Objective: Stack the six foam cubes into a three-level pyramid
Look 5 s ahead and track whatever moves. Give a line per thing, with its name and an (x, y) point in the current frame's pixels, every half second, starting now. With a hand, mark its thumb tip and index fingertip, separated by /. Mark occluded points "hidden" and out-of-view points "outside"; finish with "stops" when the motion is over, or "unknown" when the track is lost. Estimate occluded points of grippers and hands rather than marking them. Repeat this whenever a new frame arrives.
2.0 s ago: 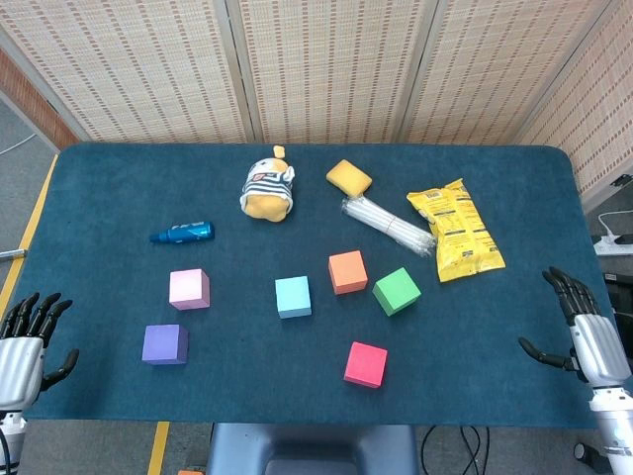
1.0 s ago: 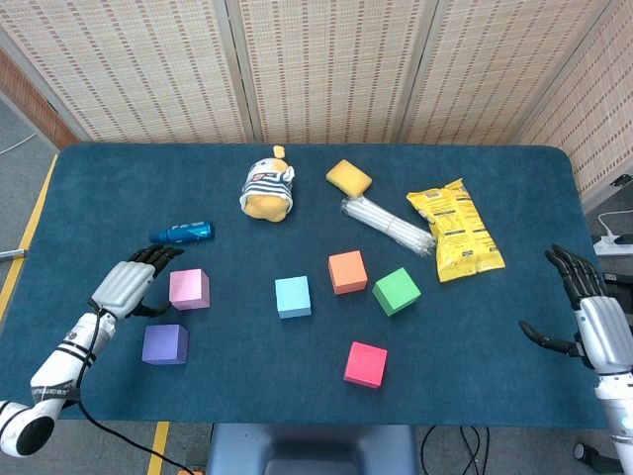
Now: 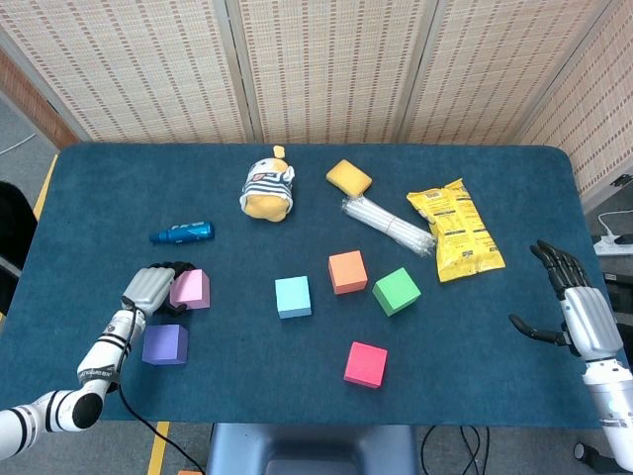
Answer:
pink foam cube: (189, 289) (226, 288) (255, 295) (260, 294) stops
left robot hand: (185, 307)/(194, 267) (221, 304)/(232, 266) (249, 310)/(265, 273) (254, 310)/(269, 273) (257, 310)/(271, 273) (260, 310)/(273, 273) (261, 311)/(274, 274) (260, 312)/(274, 275) (258, 312)/(274, 271) (239, 308)/(258, 257) (172, 289)/(183, 236)
right robot hand: (509, 316)/(530, 246) (513, 317)/(536, 248) (523, 321)/(548, 252) (528, 322)/(554, 254) (530, 323)/(556, 254) (533, 323)/(560, 255) (534, 322)/(562, 254) (534, 322)/(561, 256) (530, 322)/(556, 254) (506, 315)/(520, 247) (425, 299)/(407, 235)

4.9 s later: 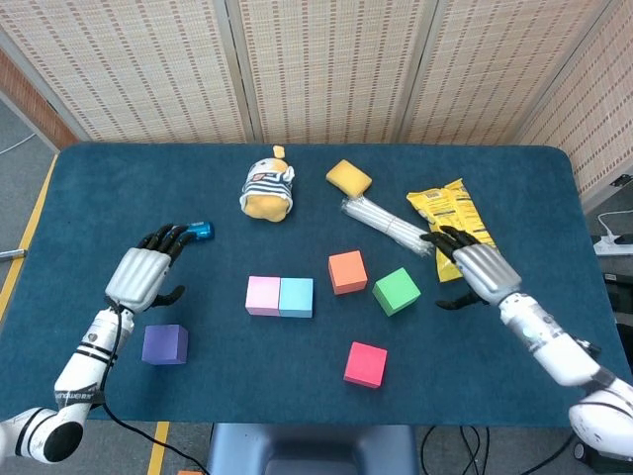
orange foam cube: (347, 272) (347, 272) (347, 272) (346, 275) (348, 292) (335, 296) (331, 298) (329, 297) (330, 296) (328, 296) (324, 296)
left robot hand: (183, 287)/(196, 234) (128, 298)/(133, 247) (117, 315)/(121, 266) (113, 320)/(117, 270) (120, 323)/(124, 273) stops
right robot hand: (436, 303)/(420, 237) (379, 285)/(354, 231) (355, 289)/(339, 245) (351, 290)/(344, 251) (351, 308)/(347, 267) (337, 313)/(335, 272) (332, 314)/(330, 274) (330, 313)/(328, 273) (331, 313)/(330, 273) (328, 313)/(327, 273) (326, 313)/(323, 273)

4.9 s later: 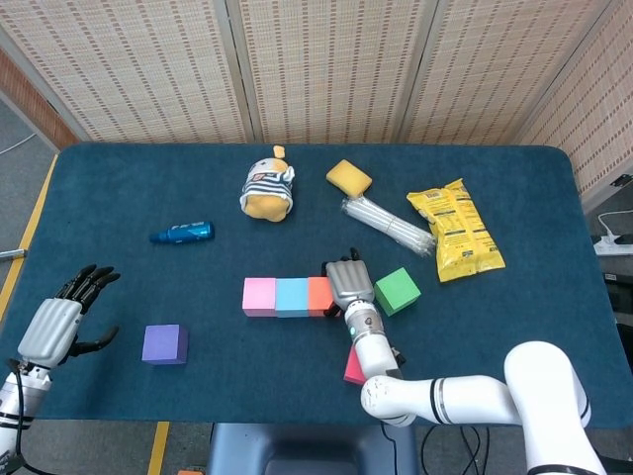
left robot hand: (117, 327)/(120, 275) (118, 327)/(121, 274) (119, 328)/(122, 274) (119, 328)/(122, 274) (119, 329)/(121, 275) (115, 329)/(118, 275) (115, 328)/(117, 274) (114, 328)/(115, 274) (121, 331)/(127, 279) (142, 352)/(156, 299) (154, 357)/(167, 311)
right robot hand: (325, 313)/(323, 273) (326, 316)/(323, 271) (326, 316)/(322, 270) (325, 316)/(321, 268) (325, 316)/(319, 268) (332, 316)/(322, 254) (344, 306)/(335, 243) (340, 306)/(331, 241) (345, 301)/(336, 235) (409, 275)/(415, 203) (427, 281)/(435, 210)

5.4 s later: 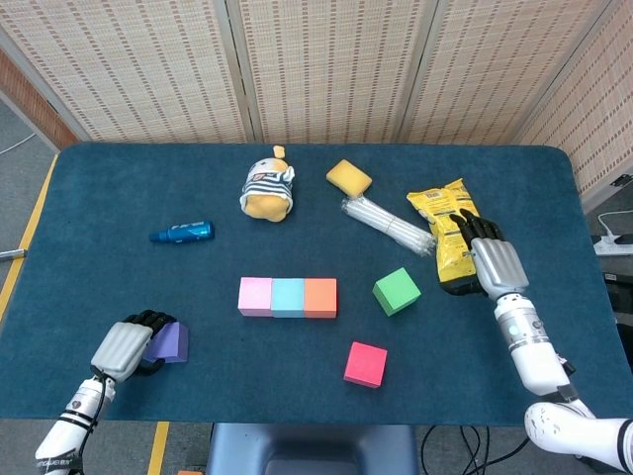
purple foam cube: (165, 342) (194, 306) (236, 283) (261, 287) (266, 287) stops
left robot hand: (163, 360)/(176, 321) (191, 324)/(204, 283) (232, 300)/(247, 259) (258, 302)/(274, 263) (263, 303)/(279, 263) (268, 304)/(283, 264) (269, 303)/(285, 263) (268, 304)/(287, 260) (267, 309)/(290, 259) (242, 294)/(260, 237) (195, 288)/(203, 230)
right robot hand: (441, 285)/(451, 216) (458, 284)/(470, 211) (469, 282)/(483, 209) (471, 281)/(487, 209) (473, 280)/(490, 209) (475, 281)/(492, 209) (476, 281)/(494, 209) (475, 280)/(494, 209) (475, 281)/(493, 210) (465, 294)/(471, 223) (440, 304)/(431, 244)

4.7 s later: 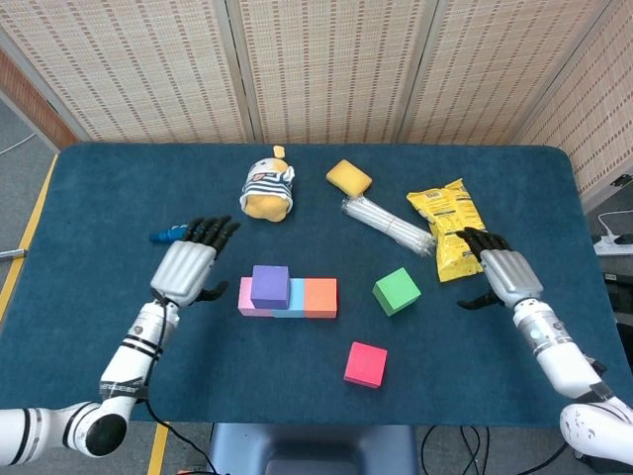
green foam cube: (397, 291) (397, 291) (395, 290) (383, 287) (346, 283) (318, 284) (315, 286) stops
left robot hand: (226, 282)/(239, 224) (174, 291)/(179, 234) (147, 302)/(148, 246) (132, 310)/(132, 253) (125, 317)/(126, 260) (122, 322)/(121, 264) (118, 322)/(116, 263) (120, 321)/(117, 262) (116, 321)/(111, 262) (111, 323)/(104, 263) (110, 323)/(102, 262)
right robot hand: (458, 303)/(456, 233) (428, 304)/(414, 251) (410, 303)/(396, 262) (395, 302)/(388, 262) (355, 301)/(355, 258) (325, 300)/(327, 258) (321, 302)/(323, 261) (320, 308)/(316, 245) (326, 307)/(306, 247) (328, 304)/(307, 255) (324, 305)/(312, 263)

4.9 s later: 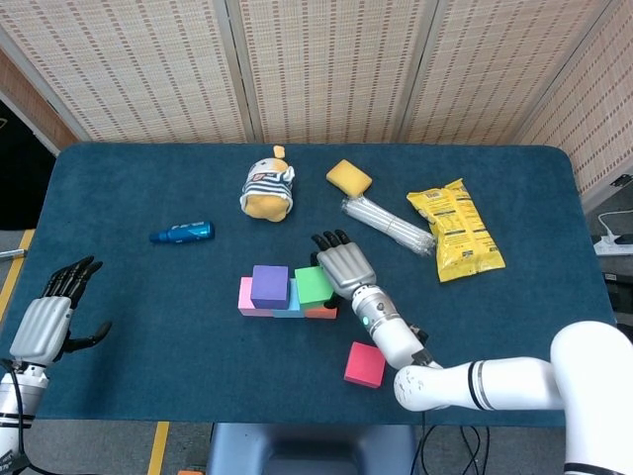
left robot hand: (110, 323)/(102, 262) (109, 323)/(101, 262) (109, 323)/(100, 262) (111, 324)/(102, 263) (110, 325)/(101, 263) (111, 326)/(102, 264) (111, 326)/(102, 264) (112, 326)/(103, 264) (117, 322)/(113, 261) (140, 323)/(145, 264) (143, 323)/(149, 264)
right robot hand: (325, 305)/(313, 263) (320, 307)/(310, 263) (315, 308)/(308, 263) (313, 309)/(307, 264) (311, 309)/(306, 265) (311, 309)/(306, 265) (310, 309)/(306, 265) (310, 311)/(302, 258) (323, 301)/(314, 234) (381, 292)/(381, 218) (405, 358)/(388, 288)

